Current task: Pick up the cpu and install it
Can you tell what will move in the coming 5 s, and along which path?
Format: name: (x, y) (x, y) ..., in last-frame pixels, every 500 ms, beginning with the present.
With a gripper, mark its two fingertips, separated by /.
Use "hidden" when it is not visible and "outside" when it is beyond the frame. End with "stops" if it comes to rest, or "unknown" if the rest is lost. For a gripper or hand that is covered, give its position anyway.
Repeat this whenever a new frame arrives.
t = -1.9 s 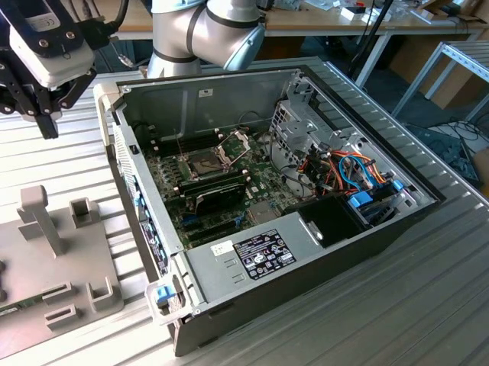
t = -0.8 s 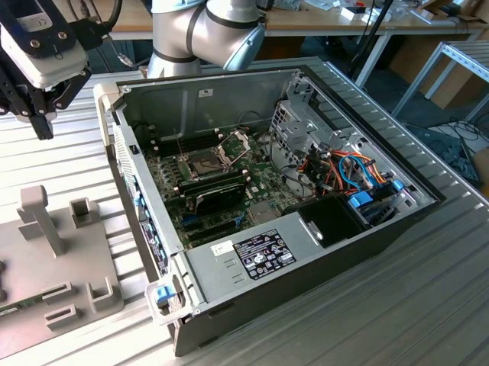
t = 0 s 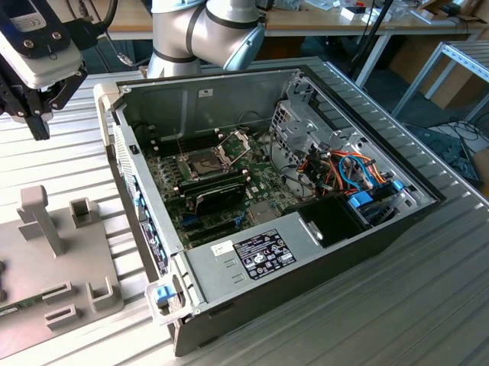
gripper: (41, 134)/(41, 134) (39, 134)/(39, 134) (38, 134)/(37, 134) (37, 135)/(36, 135) (36, 135)/(35, 135) (35, 135)/(34, 135) (33, 135)/(33, 135) (31, 135)/(30, 136) (29, 136)/(29, 136) stops

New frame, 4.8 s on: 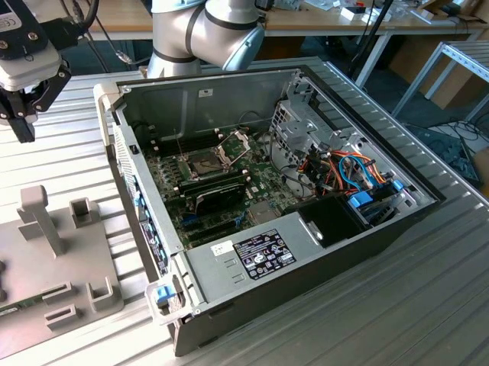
gripper: (26, 136)/(26, 136) (25, 136)/(24, 136) (24, 136)/(24, 137) (24, 136)/(24, 137) (18, 137)/(18, 137) (11, 138)/(11, 139) (4, 140)/(4, 140) outside stops

